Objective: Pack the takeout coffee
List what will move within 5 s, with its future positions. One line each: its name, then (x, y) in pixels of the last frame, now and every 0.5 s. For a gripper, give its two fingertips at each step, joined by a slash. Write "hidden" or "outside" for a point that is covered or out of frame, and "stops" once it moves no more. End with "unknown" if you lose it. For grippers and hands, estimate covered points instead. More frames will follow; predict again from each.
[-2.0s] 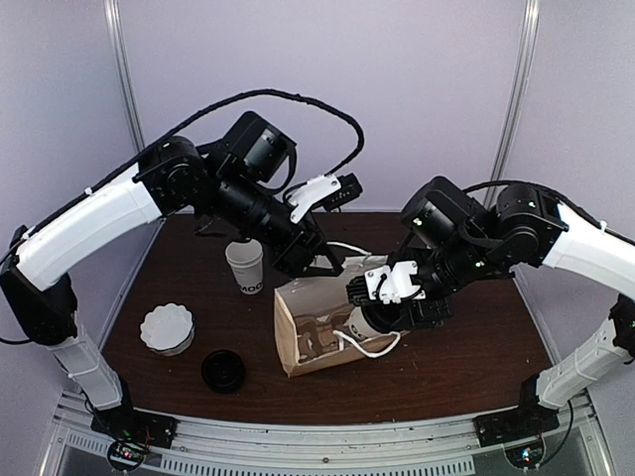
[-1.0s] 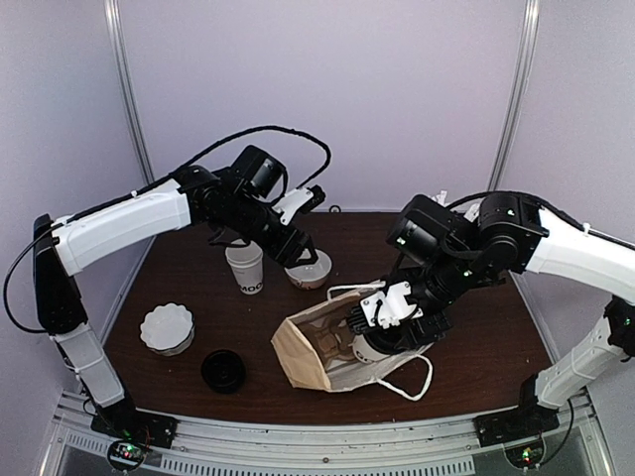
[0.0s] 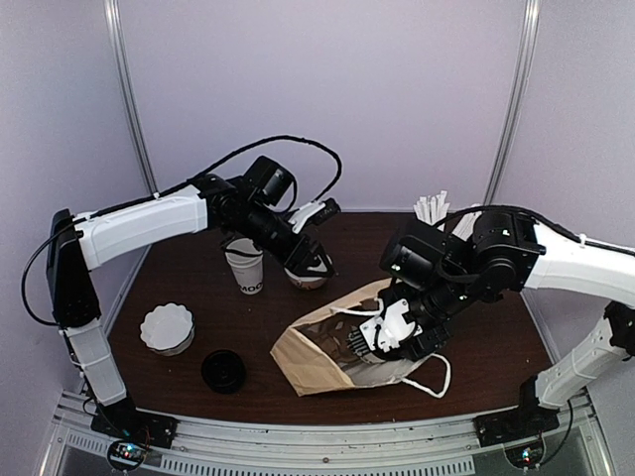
brown paper bag: (350, 342) (351, 344) (351, 343) (352, 343) (356, 348) (356, 348) (357, 351) (357, 353) (357, 354) (357, 351) (356, 340)
white coffee cup with black lid: (377, 346) (371, 338) (370, 332) (369, 328) (369, 328) (369, 329) (370, 330) (371, 332) (371, 333) (367, 335) (365, 330)
robot's left gripper: (319, 265)/(332, 275) (325, 263)/(337, 272) (327, 266)/(340, 275) (287, 264)/(295, 289) (309, 294)/(327, 321) (329, 311)/(348, 336) (323, 310)/(339, 337) (342, 302)/(355, 337) (323, 272)/(334, 306) (324, 276)/(335, 309) (324, 288)/(334, 320)
robot's right gripper: (400, 353)/(382, 317) (401, 351)/(385, 314) (390, 334)/(380, 296) (389, 333)/(380, 296) (388, 337)/(378, 299) (390, 333)/(381, 296) (399, 342)/(389, 304) (390, 348)/(378, 312) (383, 349)/(371, 314) (382, 348)/(370, 314) (375, 341)/(363, 307)

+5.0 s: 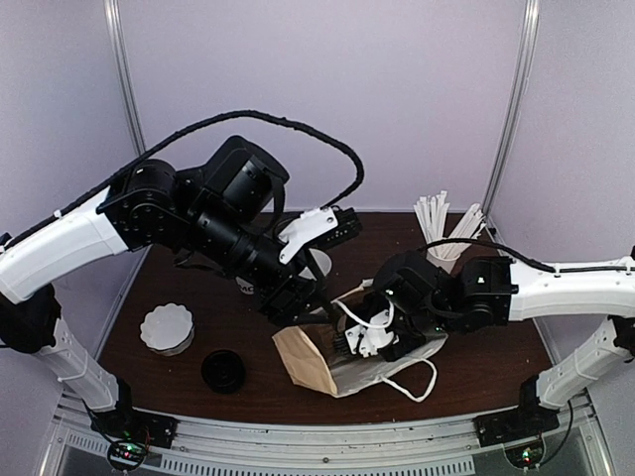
brown paper bag: (356, 342) (348, 319) (345, 313) (347, 317) (349, 317) (352, 317) (358, 310) (364, 294) (370, 291) (374, 288) (372, 286)
white coffee cup with black lid: (365, 330) (363, 325) hidden hidden hidden hidden (369, 313) (370, 303) (374, 299) (378, 295) (378, 292)
cardboard cup carrier: (346, 340) (341, 337) hidden hidden hidden hidden (350, 328) (349, 315) (355, 308) (359, 302) (359, 300)
robot's left gripper: (325, 286)/(336, 318) (310, 279)/(320, 312) (307, 283)/(317, 316) (305, 280)/(316, 312) (304, 277)/(315, 308) (293, 270)/(305, 299) (290, 271)/(302, 299) (288, 241)/(305, 264) (305, 244)/(321, 267) (325, 235)/(340, 258) (333, 239)/(349, 261)
robot's right gripper: (376, 343)/(365, 309) (366, 327)/(357, 294) (366, 329)/(357, 299) (369, 335)/(362, 309) (370, 338)/(364, 311) (368, 336)/(363, 309) (371, 338)/(364, 303) (369, 318)/(363, 279) (371, 318)/(364, 280) (389, 308)/(382, 271) (398, 300)/(389, 264)

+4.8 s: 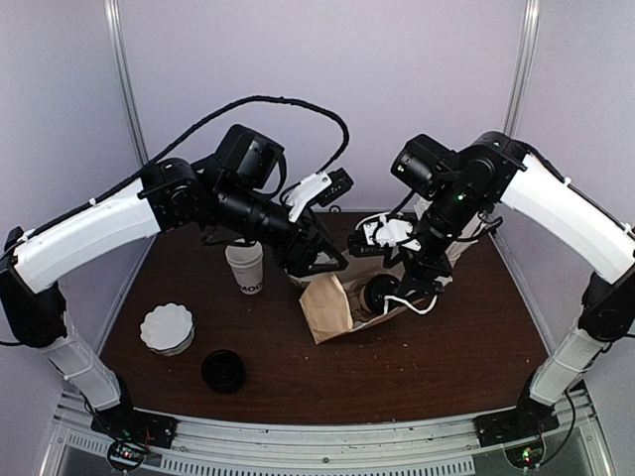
brown paper bag: (374, 287) (370, 286) (367, 283) (378, 308) (382, 335) (380, 325) (381, 316) (377, 325) (359, 318) (354, 315) (354, 315)
white coffee cup with black lid: (379, 294) (376, 289) (376, 288) (382, 312) (386, 329) (385, 326) (391, 327) (390, 336) hidden hidden hidden
cardboard cup carrier: (359, 300) (358, 299) (358, 298) (360, 314) (361, 328) (361, 326) (366, 332) hidden hidden hidden hidden
robot's left gripper: (333, 242)/(346, 266) (345, 240)/(359, 256) (349, 239)/(349, 239) (349, 273)/(349, 273) (359, 314)/(361, 326) (354, 299)/(355, 304) (349, 271)/(349, 271) (341, 276)/(341, 276) (325, 260)/(342, 272) (273, 229)/(287, 260) (229, 209)/(254, 237)
robot's right gripper: (398, 303)/(388, 266) (398, 298)/(389, 262) (421, 289)/(409, 253) (475, 251)/(472, 215) (472, 259)/(473, 226) (473, 253)/(476, 220) (470, 251)/(473, 219) (465, 249)/(470, 218) (462, 239)/(470, 215) (455, 226)/(466, 214) (426, 239)/(436, 226)

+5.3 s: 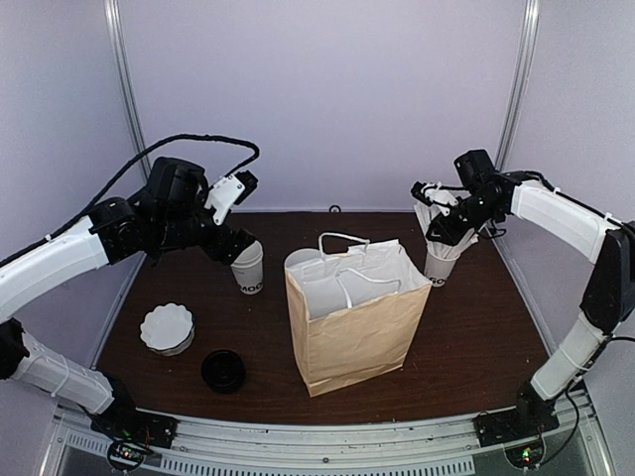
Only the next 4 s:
white wrapped straw: (440, 236) (443, 245) (448, 205) (446, 178) (414, 213) (381, 253) (358, 281) hidden hidden
robot's left gripper: (228, 213)/(254, 239) (232, 213)/(257, 239) (231, 213)/(257, 239) (228, 211)/(253, 237) (225, 210)/(251, 235) (224, 210)/(250, 235) (225, 212)/(250, 237) (225, 212)/(250, 237) (215, 205)/(243, 230)
robot's right gripper: (428, 237)/(432, 232) (435, 220)/(435, 220) (455, 172)/(455, 172) (462, 149)/(462, 149) (463, 156)/(463, 156) (424, 186)/(424, 186) (363, 250)/(359, 227) (443, 191)/(452, 175) (462, 185)/(489, 172)

